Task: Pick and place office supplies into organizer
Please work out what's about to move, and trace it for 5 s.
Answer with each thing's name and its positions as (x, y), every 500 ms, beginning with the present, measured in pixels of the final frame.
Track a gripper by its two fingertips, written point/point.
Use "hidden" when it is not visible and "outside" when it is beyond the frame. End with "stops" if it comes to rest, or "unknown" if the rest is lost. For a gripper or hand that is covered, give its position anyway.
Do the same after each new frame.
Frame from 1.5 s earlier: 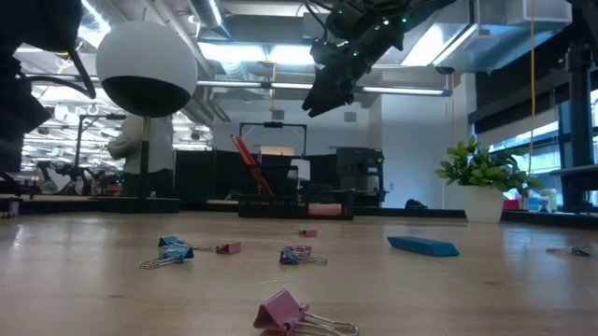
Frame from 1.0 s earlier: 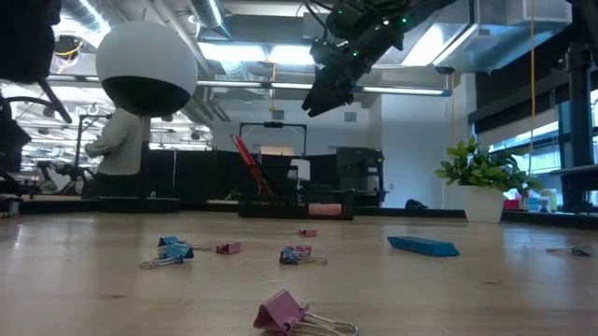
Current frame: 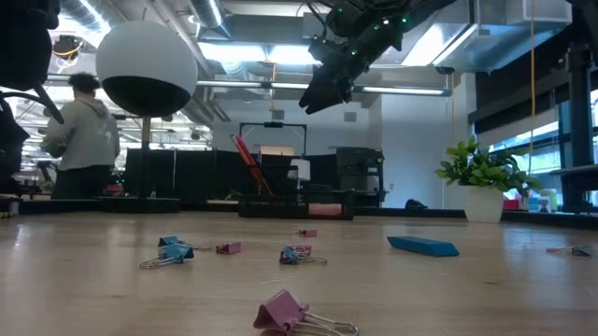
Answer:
yellow pencil: (3, 215) (2, 215) (1, 215) (1, 215) (1, 215) (1, 215) (1, 215) (1, 215) hidden (75, 218) (116, 217)
robot's left gripper: outside outside outside outside outside outside outside outside (10, 229)/(10, 229) (84, 223)/(84, 223) (148, 212)/(148, 212)

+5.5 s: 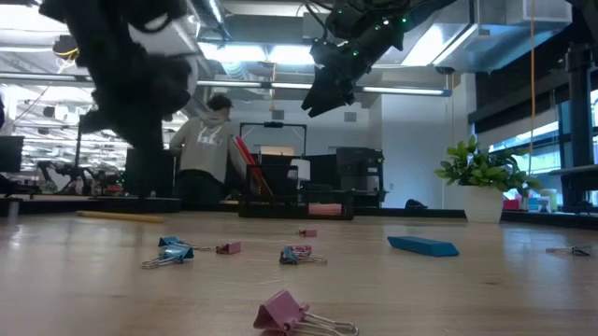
yellow pencil: (121, 217) (107, 217) (89, 219) (58, 220) (23, 222) (12, 224) (15, 224) (42, 225) (136, 228) (201, 224) (205, 224)
robot's left gripper: (161, 169)/(162, 168) (174, 137)/(171, 133) (89, 177)/(75, 177) (72, 181)/(52, 183) (41, 195)/(15, 197) (16, 230)/outside (13, 235)/outside (49, 230)/(46, 230) (167, 239)/(167, 239) (219, 231)/(219, 231) (221, 229)/(221, 230)
robot's right gripper: (303, 109)/(309, 116) (296, 103)/(301, 111) (283, 89)/(289, 101) (263, 93)/(266, 104) (266, 102)/(270, 114) (262, 105)/(265, 118) (267, 110)/(270, 122) (286, 128)/(289, 136) (337, 153)/(336, 158) (324, 147)/(317, 151) (300, 168)/(292, 168)

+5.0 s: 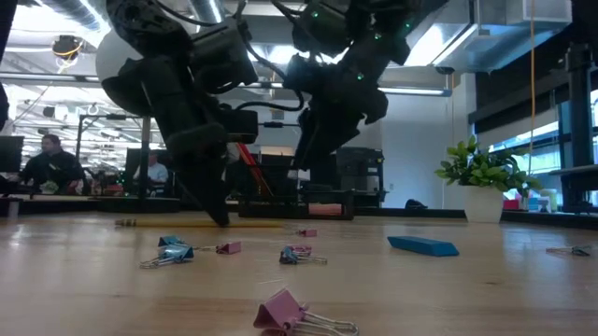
yellow pencil: (205, 224) (209, 223) (210, 223) (211, 223) (212, 223) (213, 223) (214, 222) stops
robot's left gripper: (221, 229)/(221, 230) (230, 225)/(231, 226) (231, 225)/(232, 225) (232, 224)/(233, 225) (232, 224)/(233, 225) (233, 224)/(233, 224) (233, 224)/(233, 225) (215, 207)/(215, 206) (162, 205)/(160, 206) (143, 225)/(137, 229) (147, 226)/(142, 228)
robot's right gripper: (300, 168)/(292, 168) (286, 183)/(282, 183) (274, 176)/(273, 177) (277, 214)/(274, 210) (284, 233)/(280, 229) (286, 236)/(285, 233) (287, 236)/(287, 235) stops

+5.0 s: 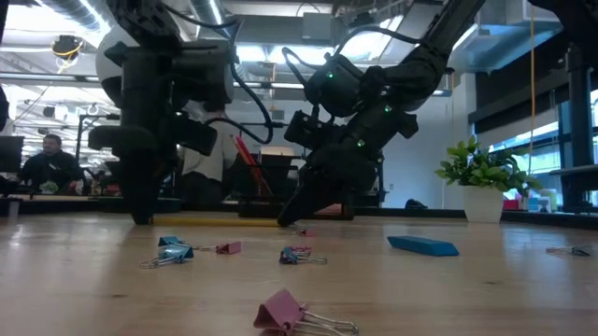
yellow pencil: (218, 222) (218, 222) (218, 222) (218, 222) (218, 222) (218, 222) (228, 212) (249, 172) (256, 109) (246, 132) (247, 139)
robot's left gripper: (147, 226)/(142, 228) (147, 228)/(145, 228) (147, 230)/(141, 231) (141, 234)/(139, 234) (143, 232)/(142, 232) (143, 230)/(143, 230) (162, 218)/(162, 218) (192, 169)/(191, 170) (207, 104)/(207, 104) (209, 112)/(208, 112) (215, 115)/(214, 115)
robot's right gripper: (289, 237)/(289, 237) (288, 236)/(288, 236) (287, 236)/(287, 235) (287, 236)/(287, 235) (286, 234)/(285, 234) (272, 223)/(272, 220) (284, 131)/(285, 137) (333, 109)/(335, 115) (344, 111)/(346, 115) stops

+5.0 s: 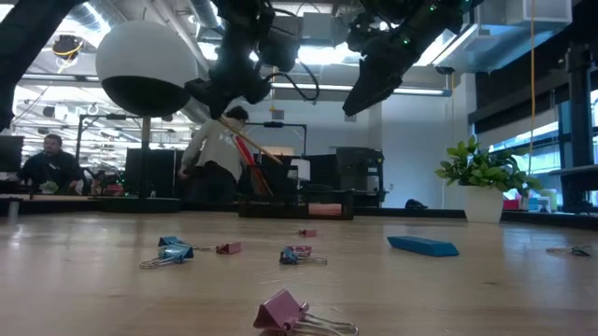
yellow pencil: (247, 139) (250, 151) (253, 162) (256, 167) stops
robot's left gripper: (215, 115)/(214, 115) (230, 123)/(228, 124) (235, 122)/(232, 123) (240, 128)/(235, 130) (241, 125)/(230, 130) (234, 116)/(228, 120) (241, 94)/(242, 83) (253, 82)/(252, 66) (194, 38)/(182, 15) (174, 54)/(159, 31) (171, 58)/(155, 34)
robot's right gripper: (344, 111)/(347, 116) (345, 114)/(348, 118) (345, 115)/(348, 119) (346, 115)/(349, 120) (346, 115)/(350, 120) (347, 116)/(350, 121) (356, 122)/(361, 129) (354, 104)/(359, 123) (354, 71)/(371, 101) (386, 127)/(420, 140) (381, 169)/(417, 179)

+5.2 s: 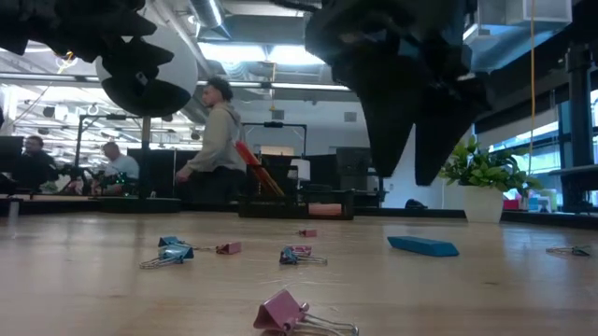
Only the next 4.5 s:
blue eraser: (423, 246) (423, 246) (423, 246) (427, 244) (392, 175) (319, 130) (288, 138) (278, 159) (271, 181) (271, 195)
robot's left gripper: (171, 58)/(155, 34) (171, 58)/(155, 35) (171, 58)/(156, 35) (172, 58)/(156, 35) (171, 57)/(155, 34) (171, 58)/(156, 34) (185, 69)/(177, 50) (186, 70)/(180, 50) stops
robot's right gripper: (384, 178)/(422, 186) (407, 261)/(447, 254) (421, 266)/(442, 261) (425, 262)/(435, 259) (395, 167)/(403, 169) (309, 124)/(313, 126) (287, 135)/(289, 135) (276, 171)/(278, 171) (278, 189)/(280, 188) (276, 190)/(278, 189)

